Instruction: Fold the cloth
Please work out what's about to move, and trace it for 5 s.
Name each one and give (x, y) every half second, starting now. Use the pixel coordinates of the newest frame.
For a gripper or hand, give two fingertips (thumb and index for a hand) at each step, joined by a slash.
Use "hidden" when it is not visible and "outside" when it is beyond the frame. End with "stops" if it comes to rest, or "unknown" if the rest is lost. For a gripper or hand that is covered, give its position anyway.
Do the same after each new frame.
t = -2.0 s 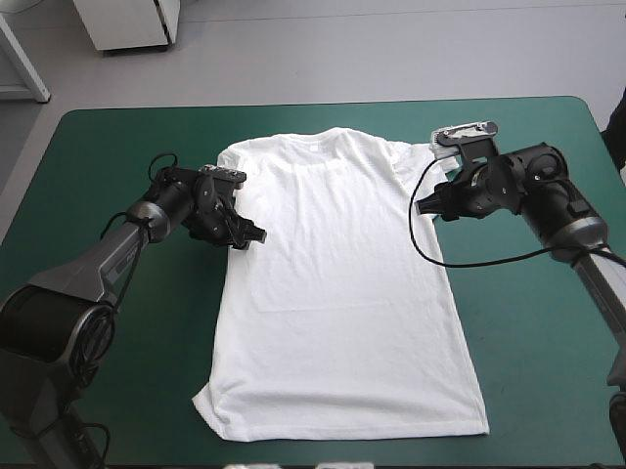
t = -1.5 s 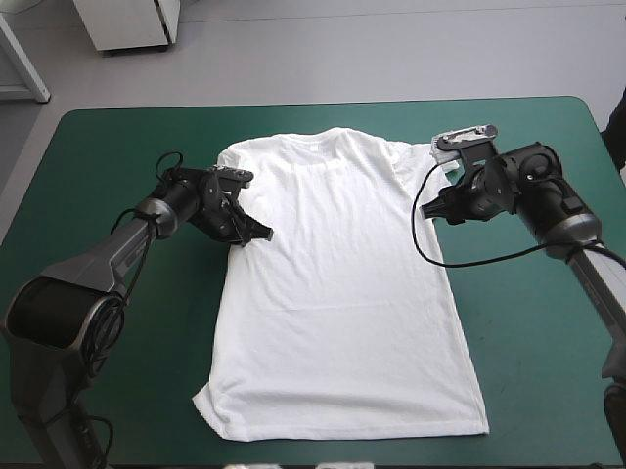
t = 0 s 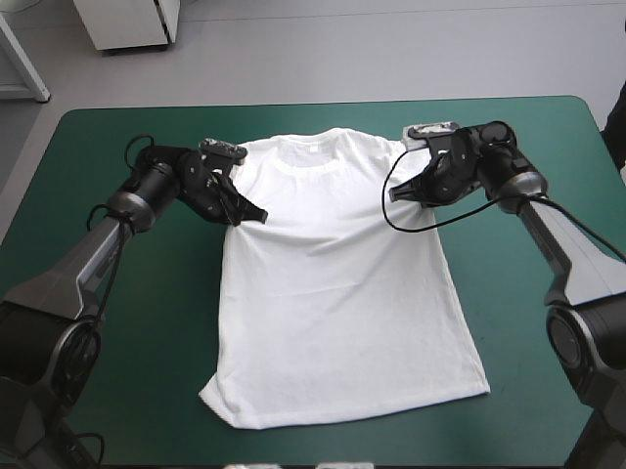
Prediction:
white T-shirt: (339, 284) (331, 222) (323, 160) (342, 106) (332, 89) (329, 179) (344, 212) (337, 256) (335, 275) stops
left gripper: (235, 226)/(236, 222) (215, 163)/(217, 157) (196, 100)/(199, 91) (215, 30)/(218, 22) (219, 36)/(221, 28) (249, 142)/(251, 135) (253, 235)/(257, 231) (231, 315)/(236, 312) (223, 341)/(226, 336) (223, 321)/(222, 307) (212, 241)/(214, 224)
right gripper: (424, 206)/(422, 201) (444, 149)/(442, 142) (464, 91)/(463, 82) (464, 30)/(464, 22) (462, 48)/(462, 40) (445, 157)/(443, 151) (441, 246)/(439, 240) (444, 306)/(441, 300) (448, 337)/(444, 327) (442, 316)/(436, 292) (455, 260)/(449, 237)
hand on the right: outside outside outside outside outside outside outside outside outside (591, 20)/(597, 30) (580, 53)/(584, 64)

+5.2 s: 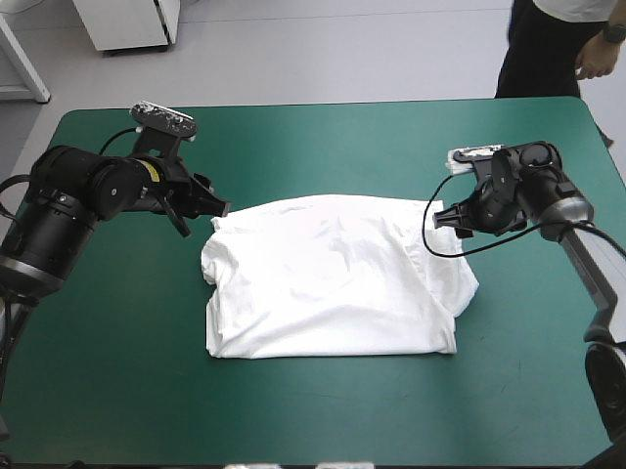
left gripper: (207, 208)/(211, 190) (207, 210)/(211, 192) (206, 211)/(210, 193) (205, 213)/(209, 194) (205, 213)/(209, 194) (205, 214)/(209, 196) (202, 218)/(206, 199) (205, 257)/(210, 236) (212, 307)/(218, 282) (219, 351)/(226, 323) (231, 355)/(237, 329)
right gripper: (460, 237)/(454, 214) (458, 260)/(452, 239) (458, 261)/(453, 248) (458, 261)/(455, 256) (409, 261)/(406, 255) (403, 273)/(400, 267) (398, 262)/(391, 245) (424, 272)/(415, 247) (459, 288)/(449, 258) (490, 303)/(478, 267) (490, 302)/(478, 265)

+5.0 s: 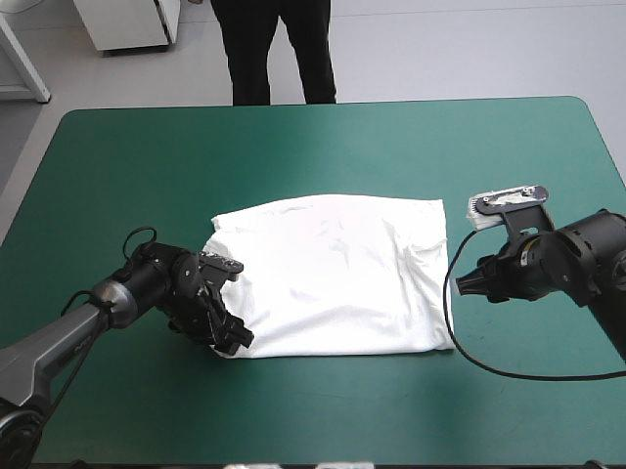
white T-shirt: (331, 278) (331, 278) (331, 278) (331, 278) (330, 278) (329, 273) (325, 251) (324, 245) stops
left gripper: (232, 355)/(238, 329) (231, 352)/(235, 344) (231, 351)/(235, 345) (231, 351)/(235, 345) (226, 351)/(230, 345) (215, 332)/(220, 326) (220, 273)/(225, 267) (236, 251)/(241, 245) (246, 250)/(250, 244) (244, 253)/(248, 244) (241, 250)/(247, 233)
right gripper: (490, 302)/(478, 265) (467, 343)/(457, 309) (439, 342)/(431, 317) (443, 344)/(437, 333) (443, 338)/(440, 332) (448, 313)/(445, 307) (442, 264)/(440, 257) (432, 227)/(430, 221) (427, 218)/(424, 211) (428, 229)/(422, 215) (438, 225)/(430, 200)

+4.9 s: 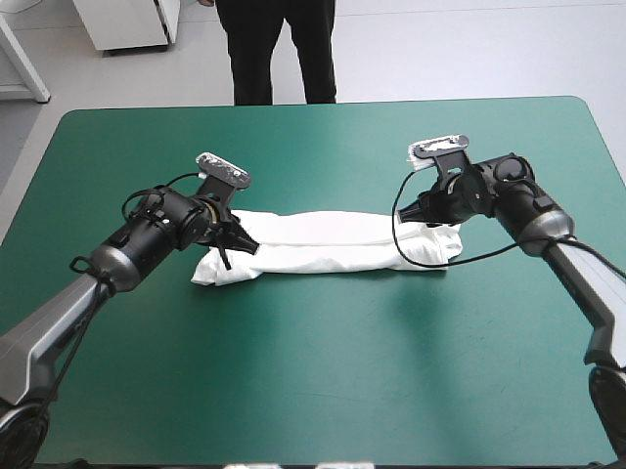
white T-shirt: (326, 243) (326, 243) (326, 243) (326, 243) (326, 243) (325, 243) (323, 243) (320, 242) (321, 235) (322, 225) (307, 227)
left gripper: (234, 249)/(240, 231) (264, 252)/(269, 239) (294, 255)/(299, 247) (318, 258)/(323, 253) (320, 257)/(325, 253) (322, 257)/(326, 253) (322, 257)/(326, 253) (322, 256)/(326, 252) (322, 256)/(326, 252) (318, 240)/(322, 236) (255, 188)/(260, 182)
right gripper: (430, 227)/(422, 201) (462, 222)/(457, 198) (493, 217)/(493, 195) (510, 215)/(514, 194) (477, 225)/(485, 201) (445, 233)/(455, 208) (421, 238)/(430, 216) (413, 237)/(419, 223) (410, 215)/(414, 207) (408, 192)/(412, 184) (367, 195)/(370, 188)

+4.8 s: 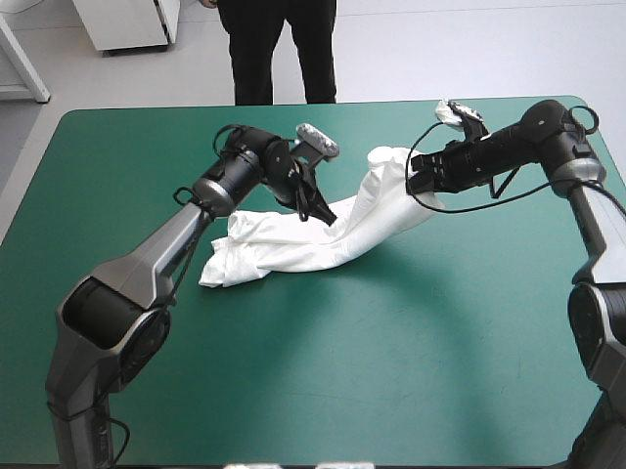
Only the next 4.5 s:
white T-shirt: (322, 224) (286, 233) (273, 240) (270, 242) (268, 243) (268, 243) (274, 243) (336, 226) (444, 240) (530, 271)
left gripper: (310, 217)/(315, 212) (176, 147)/(181, 138) (148, 143)/(153, 133) (143, 144)/(149, 135) (140, 146)/(146, 136) (140, 146)/(146, 136) (140, 146)/(146, 136) (143, 147)/(149, 137) (147, 149)/(153, 139) (153, 151)/(159, 141)
right gripper: (408, 190)/(411, 182) (307, 204)/(310, 197) (248, 227)/(252, 218) (292, 223)/(292, 205) (320, 227)/(318, 203) (312, 240)/(314, 214) (321, 239)/(323, 229) (383, 227)/(385, 218) (496, 250)/(497, 242) (586, 294)/(589, 286)

